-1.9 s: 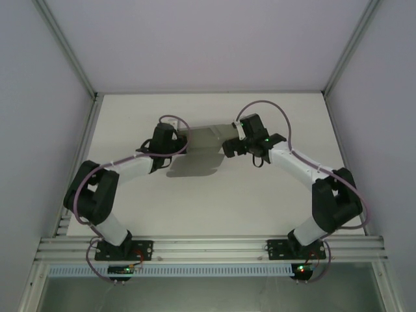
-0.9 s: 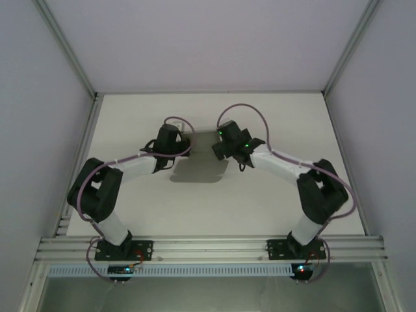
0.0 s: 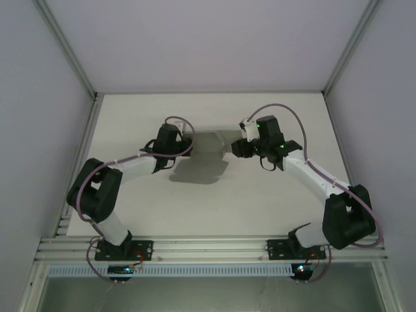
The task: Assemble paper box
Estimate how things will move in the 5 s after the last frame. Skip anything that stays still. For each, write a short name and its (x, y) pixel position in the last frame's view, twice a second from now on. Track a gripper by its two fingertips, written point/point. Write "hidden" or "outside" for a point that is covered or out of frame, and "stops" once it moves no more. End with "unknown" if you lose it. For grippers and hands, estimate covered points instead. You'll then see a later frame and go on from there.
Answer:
robot's right gripper: (232, 144)/(240, 141) (232, 141)/(232, 141) (223, 133)/(224, 133) (231, 132)/(231, 131) (221, 139)/(234, 133) (260, 122)/(283, 120) (237, 139)/(250, 136) (215, 146)/(223, 142) (212, 147)/(223, 142) (210, 151)/(221, 146) (216, 148)/(221, 147)

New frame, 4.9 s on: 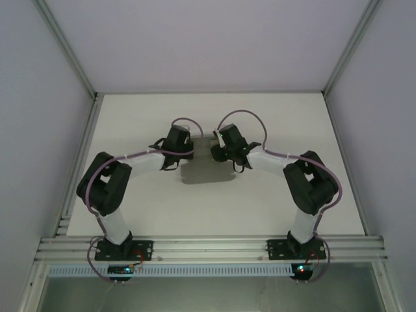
robot's right gripper: (213, 149)/(221, 146) (217, 148)/(227, 145) (214, 152)/(226, 147) (216, 146)/(223, 143) (221, 141)/(224, 140) (232, 143)/(238, 142) (243, 139)/(259, 137) (243, 144)/(252, 143) (223, 149)/(231, 145) (228, 153)/(238, 150) (225, 159)/(233, 155)

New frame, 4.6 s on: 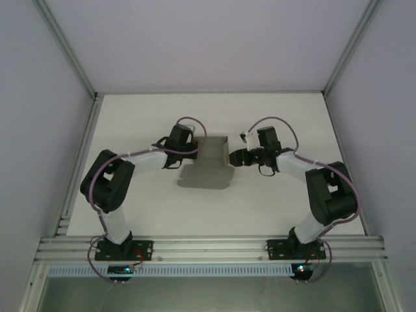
grey paper box: (208, 162) (211, 164) (213, 163) (215, 158) (216, 158) (214, 154) (217, 158) (220, 163) (219, 158) stops
robot's left gripper: (195, 146)/(196, 146) (197, 147)/(198, 147) (197, 147)/(198, 147) (197, 146)/(198, 147) (197, 146)/(198, 146) (196, 145)/(197, 145) (196, 144)/(197, 144) (204, 147)/(205, 148) stops
robot's right gripper: (229, 157)/(238, 154) (225, 159)/(233, 154) (220, 154)/(231, 149) (228, 145)/(231, 145) (224, 148)/(233, 145) (220, 144)/(227, 142) (219, 148)/(229, 144) (228, 151)/(238, 147) (224, 146)/(235, 143) (227, 139)/(232, 138) (233, 139)/(234, 139)

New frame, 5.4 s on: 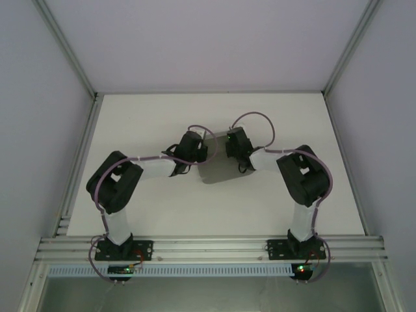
grey paper box: (223, 156) (224, 162) (223, 165) (223, 164) (223, 163) (223, 163) (224, 162) (224, 164) (221, 167) (217, 168) (212, 169)
robot's right gripper: (235, 141)/(236, 141) (236, 146)/(245, 145) (231, 150)/(247, 146) (261, 146)/(283, 147) (230, 145)/(253, 141) (261, 152)/(264, 152) (247, 153)/(259, 151) (255, 150)/(255, 150) (265, 157)/(265, 156) (258, 162)/(258, 162) (236, 164)/(236, 164)

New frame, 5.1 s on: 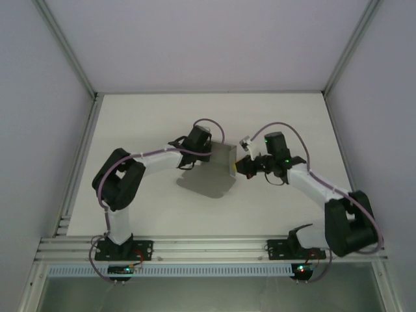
robot's right gripper: (233, 164)/(233, 164) (224, 160)/(228, 158) (254, 154)/(275, 149) (246, 137)/(266, 136) (215, 138)/(233, 131) (215, 143)/(233, 135) (214, 145)/(232, 137) (219, 142)/(239, 137) (257, 140)/(271, 140) (232, 158)/(241, 153) (225, 153)/(234, 149)

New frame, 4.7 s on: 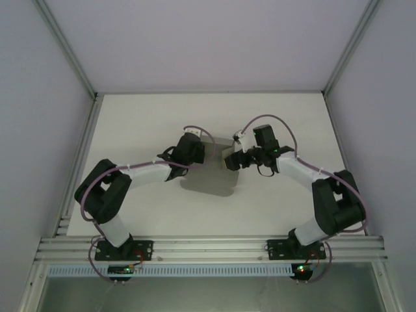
grey paper box: (212, 166) (218, 161) (222, 155) (222, 159) (220, 162) stops
robot's right gripper: (224, 159)/(234, 153) (231, 147)/(236, 145) (237, 140)/(238, 140) (235, 141)/(239, 141) (229, 137)/(250, 132) (252, 149)/(267, 147) (230, 152)/(241, 148) (221, 149)/(232, 144) (241, 148)/(260, 142) (243, 152)/(251, 150) (230, 149)/(236, 146)

